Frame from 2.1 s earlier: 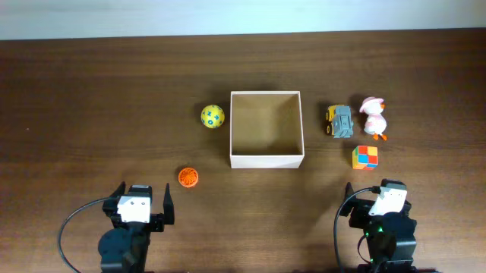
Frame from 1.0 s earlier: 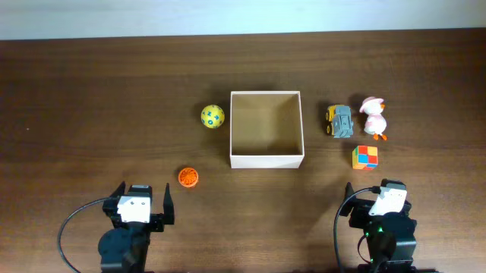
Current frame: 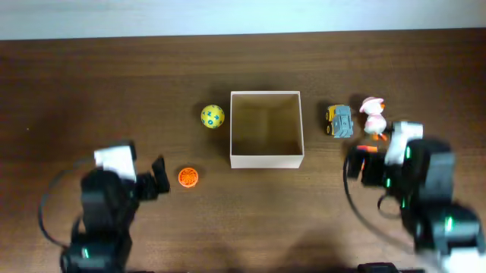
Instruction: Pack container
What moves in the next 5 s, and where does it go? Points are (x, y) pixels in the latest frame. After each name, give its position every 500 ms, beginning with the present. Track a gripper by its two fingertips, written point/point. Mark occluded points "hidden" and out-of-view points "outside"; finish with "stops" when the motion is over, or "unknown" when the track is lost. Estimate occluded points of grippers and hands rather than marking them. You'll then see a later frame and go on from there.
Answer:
grey and yellow toy truck: (339, 121) (339, 121) (339, 121) (339, 122) (323, 112) (296, 96) (278, 122) (287, 124) stops
robot's left gripper: (120, 163)/(160, 158) (120, 127)/(159, 120) (119, 134)/(157, 126) stops
robot's right gripper: (351, 149)/(393, 152) (336, 97)/(375, 101) (322, 114)/(353, 117) (328, 122)/(350, 124) (336, 122)/(349, 123) (288, 99)/(301, 98) (273, 123)/(284, 123) (277, 120)/(298, 119) (305, 69)/(345, 68) (360, 104)/(395, 110) (363, 125)/(380, 128)

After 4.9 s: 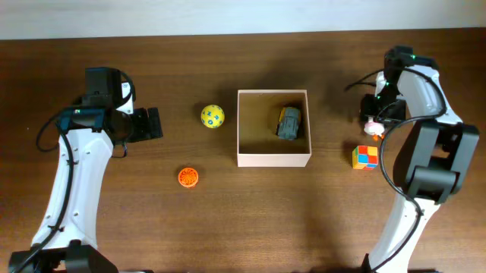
toy duck with pink hat: (374, 118) (372, 119) (352, 70) (284, 104) (253, 119) (254, 133) stops
multicoloured puzzle cube: (365, 157) (365, 157) (365, 157) hidden hidden hidden (365, 157) (365, 157) (360, 157) (352, 119) (302, 129)
robot's right gripper: (362, 123)/(382, 126) (370, 129)/(372, 129) (349, 81)/(350, 81) (272, 105)/(272, 105) (250, 126)/(256, 126) (272, 83)/(299, 80) (365, 108)/(399, 114) (347, 159)/(378, 163) (351, 159)/(366, 162) (348, 126)/(363, 128) (285, 127)/(300, 125)

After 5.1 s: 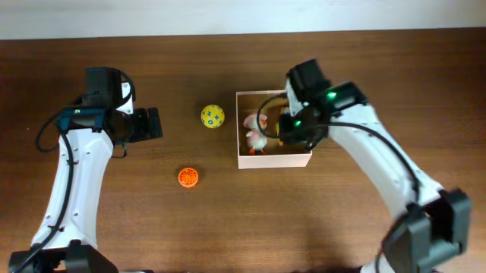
multicoloured puzzle cube: (290, 133) (293, 146) stops
yellow ball with blue marks: (213, 116) (213, 116) (213, 116) (213, 116) (214, 117) (213, 119) (210, 119) (229, 83) (258, 125) (257, 142) (260, 148)
robot's left gripper: (119, 134)/(156, 127) (118, 134)/(156, 127) (121, 134)/(158, 126) (152, 105)/(186, 101) (185, 103)/(215, 107) (208, 115)/(223, 118) (205, 116)/(214, 118) (226, 82)/(237, 84) (254, 122)/(264, 124) (253, 142)/(275, 147) (217, 114)/(246, 115)
robot's right gripper: (283, 137)/(297, 135) (278, 147)/(300, 144) (295, 96)/(332, 95) (388, 93)/(427, 113) (397, 93)/(436, 115) stops

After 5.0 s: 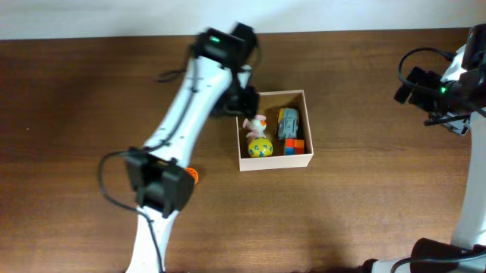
orange plastic wheel: (188, 177) (188, 177) (188, 177) (188, 177) (192, 161) (201, 113) (262, 116) (267, 123) stops
robot's left gripper: (221, 117)/(250, 119) (173, 95)/(205, 95) (171, 146)/(200, 148) (174, 176)/(200, 178) (181, 182)/(199, 182) (195, 118)/(213, 118) (259, 109)/(276, 116) (251, 108)/(283, 121) (178, 51)/(223, 56) (149, 45)/(199, 48) (148, 46)/(198, 48)
robot's right gripper: (397, 93)/(436, 115) (397, 93)/(436, 115) (397, 94)/(436, 115) (397, 94)/(436, 115) (397, 94)/(436, 115) (397, 94)/(436, 115) (397, 94)/(436, 115) (397, 94)/(436, 115) (397, 94)/(436, 115) (397, 94)/(436, 115) (376, 98)/(422, 112)

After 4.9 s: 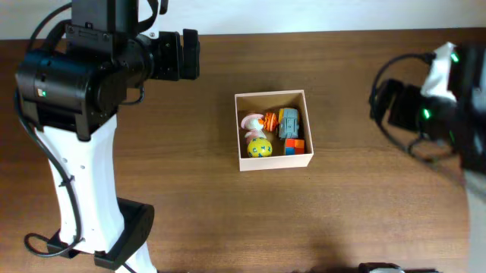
robot's right gripper: (372, 96)/(417, 110) (401, 126)/(455, 138) (356, 188)/(398, 192) (349, 196)/(388, 198) (344, 201)/(382, 204) stops

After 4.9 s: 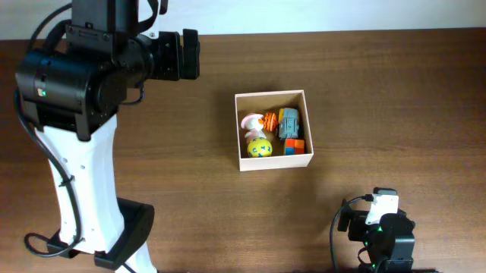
robot's left gripper: (148, 46)/(198, 48) (148, 46)/(198, 48) (148, 46)/(198, 48) (148, 46)/(198, 48) (148, 46)/(198, 48) (141, 43)/(192, 45) (69, 33)/(136, 31) (68, 123)/(120, 112) (102, 169)/(145, 161) (115, 178)/(155, 173) (119, 184)/(158, 179)

